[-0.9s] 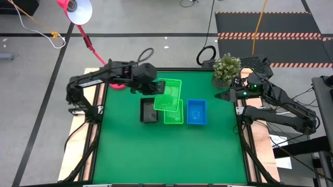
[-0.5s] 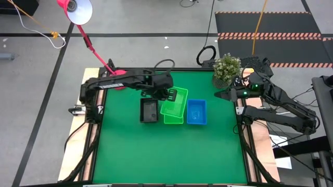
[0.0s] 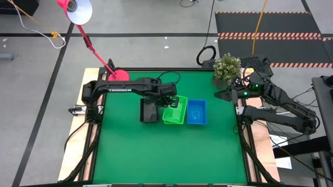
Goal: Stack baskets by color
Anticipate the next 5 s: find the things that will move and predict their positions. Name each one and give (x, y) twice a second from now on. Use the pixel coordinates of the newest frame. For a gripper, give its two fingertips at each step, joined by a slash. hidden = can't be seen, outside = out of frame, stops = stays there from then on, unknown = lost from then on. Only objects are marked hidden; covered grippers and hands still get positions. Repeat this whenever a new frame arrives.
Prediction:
robot's left gripper: (167, 105)/(167, 105) (167, 107)/(167, 107) (167, 107)/(167, 107) (165, 106)/(167, 106) (165, 97)/(167, 98) (162, 87)/(163, 89) (158, 97)/(158, 97) (145, 97)/(145, 98) (149, 98)/(149, 98) (153, 103)/(153, 103) (151, 103)/(151, 103)
robot's right gripper: (214, 95)/(214, 94) (214, 96)/(214, 95) (214, 97)/(214, 96) (214, 97)/(214, 95) (214, 97)/(214, 94) (215, 89)/(214, 88) (215, 86)/(215, 86) (206, 97)/(206, 97) (209, 104)/(209, 104) (213, 107)/(213, 107) (212, 108)/(212, 108)

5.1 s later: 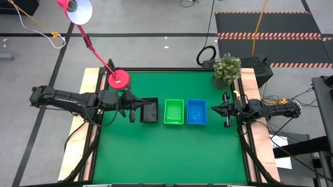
robot's left gripper: (149, 102)/(149, 102) (137, 100)/(137, 101) (132, 108)/(132, 108) (130, 112)/(130, 112) stops

